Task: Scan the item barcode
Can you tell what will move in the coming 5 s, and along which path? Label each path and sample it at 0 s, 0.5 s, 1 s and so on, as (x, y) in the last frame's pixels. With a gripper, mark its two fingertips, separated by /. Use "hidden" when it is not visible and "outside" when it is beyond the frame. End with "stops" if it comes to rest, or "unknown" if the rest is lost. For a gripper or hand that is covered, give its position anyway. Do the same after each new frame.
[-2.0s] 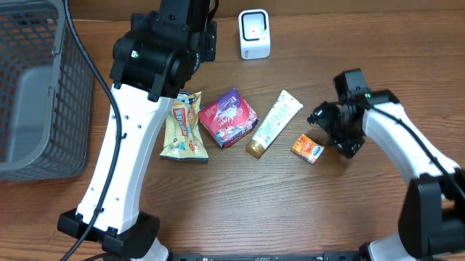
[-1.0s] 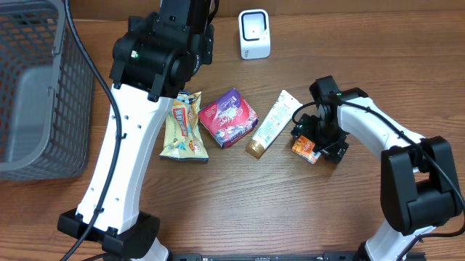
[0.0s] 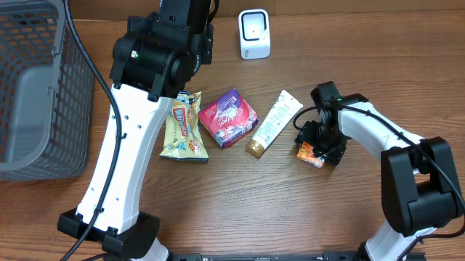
small orange packet: (312, 154) (305, 160) (291, 163) (302, 163) (312, 163) (317, 163) stops
robot's left gripper: (144, 33)/(193, 37) (144, 37)/(192, 41) (142, 45)/(190, 49) (142, 47)/(190, 51) (142, 49)/(189, 53) (141, 51)/(189, 55) (141, 51)/(189, 55) (141, 51)/(189, 55) (142, 50)/(189, 52) (146, 48)/(193, 51) (147, 48)/(195, 50)
robot's right gripper: (300, 148)/(323, 161) (294, 153)/(315, 170) (280, 143)/(300, 171) (300, 154)/(328, 175) (307, 129)/(341, 140) (310, 135)/(343, 138) (311, 131)/(337, 158) (317, 159)/(333, 188) (326, 150)/(325, 182) (323, 144)/(318, 175) (324, 138)/(319, 170)

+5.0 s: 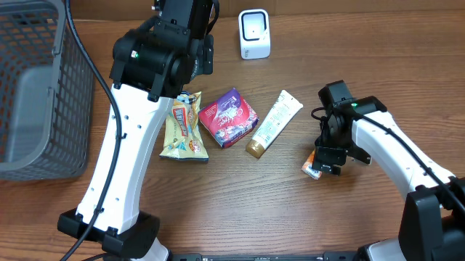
small orange packet: (317, 163) (315, 165) (315, 171) (302, 159) (281, 161) (281, 134) (280, 108) (285, 73) (291, 36) (268, 22) (260, 17)
robot's right gripper: (324, 138)/(319, 170) (315, 155)/(311, 186) (315, 164)/(313, 184) (296, 149)/(305, 169) (270, 150)/(281, 168) (268, 146)/(274, 167) (268, 109)/(276, 118) (287, 71)/(301, 77) (283, 36)/(299, 38) (259, 25)/(276, 24) (253, 21)/(271, 19)

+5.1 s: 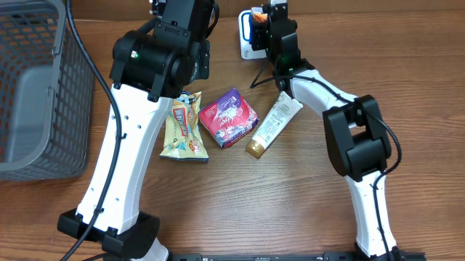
small orange packet: (259, 16) (251, 26) (250, 24) hidden (375, 103) (443, 142) (457, 151) stops
robot's left gripper: (142, 53)/(190, 56) (142, 54)/(189, 57) (142, 54)/(189, 58) (142, 56)/(189, 58) (144, 57)/(191, 59) (147, 59)/(194, 60) (146, 49)/(193, 48) (99, 64)/(147, 54) (96, 67)/(144, 55) stops
robot's right gripper: (251, 19)/(269, 16) (243, 32)/(260, 28) (248, 34)/(265, 30) (294, 72)/(312, 74) (384, 88)/(401, 99) (438, 133)/(459, 159) outside (345, 52)/(375, 77) (275, 104)/(305, 121) (265, 102)/(292, 119) (262, 107)/(284, 118)

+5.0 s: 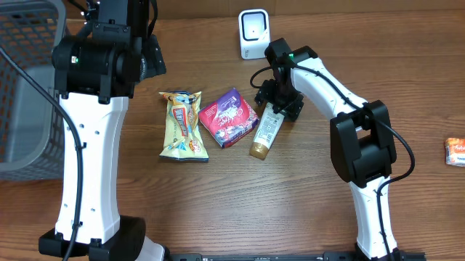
white tube with gold cap: (270, 125) (270, 125) (259, 130) (254, 120) (252, 117) (251, 117) (259, 117) (271, 117) (288, 118) (297, 134) (288, 153)
pink and purple pack: (228, 118) (228, 118) (226, 118) (222, 119) stops
robot's left gripper: (96, 69)/(144, 58) (96, 69)/(144, 58) (96, 70)/(144, 58) (96, 70)/(144, 58) (96, 70)/(144, 59) (96, 71)/(144, 60) (95, 72)/(144, 61) (94, 73)/(142, 62) (93, 73)/(142, 62) (92, 64)/(140, 52) (87, 56)/(136, 43)
robot's right gripper: (262, 107)/(284, 118) (267, 112)/(279, 116) (256, 124)/(264, 127) (270, 102)/(274, 102) (265, 114)/(273, 113) (262, 127)/(280, 126) (245, 133)/(266, 125) (270, 133)/(279, 130) (304, 130)/(311, 128) (305, 147)/(310, 145) (274, 191)/(296, 176)

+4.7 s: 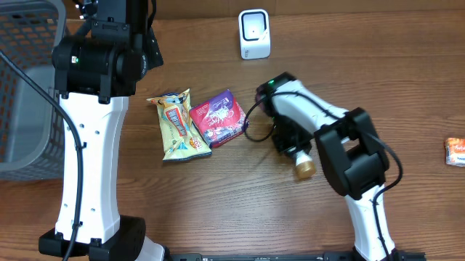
white tube with gold cap: (296, 145) (283, 159) (285, 157) (285, 157) (285, 157) (285, 157) (286, 157) (288, 158) (290, 159) (278, 159) (267, 158)
robot's right gripper: (298, 162)/(305, 159) (267, 190)/(293, 172) (265, 139)/(300, 128) (283, 113)/(292, 114) (284, 134)/(301, 135) (273, 134)/(307, 130) (272, 145)/(303, 131) (277, 140)/(302, 131) (289, 139)/(291, 138) (274, 143)/(274, 143) (284, 144)/(284, 144)

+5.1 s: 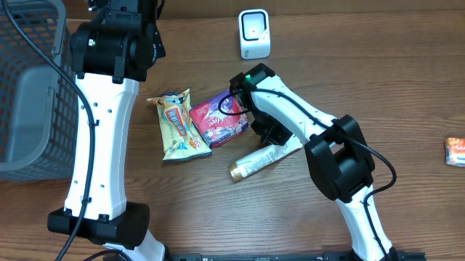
white tube with gold cap: (266, 157) (266, 159) (287, 138) (288, 130) stops
robot's left gripper: (94, 53)/(140, 41) (94, 54)/(141, 43) (102, 55)/(148, 44) (104, 56)/(150, 45) (106, 58)/(151, 44) (110, 58)/(155, 44) (103, 57)/(148, 43) (104, 56)/(148, 40) (104, 57)/(147, 40) (105, 58)/(148, 41) (104, 60)/(148, 43)
robot's right gripper: (284, 144)/(284, 144) (284, 149)/(284, 149) (306, 134)/(308, 136) (292, 109)/(320, 127) (287, 96)/(317, 88) (291, 82)/(306, 53) (327, 69)/(342, 38) (322, 135)/(322, 107) (312, 136)/(311, 107) (299, 143)/(295, 115) (295, 141)/(292, 123)

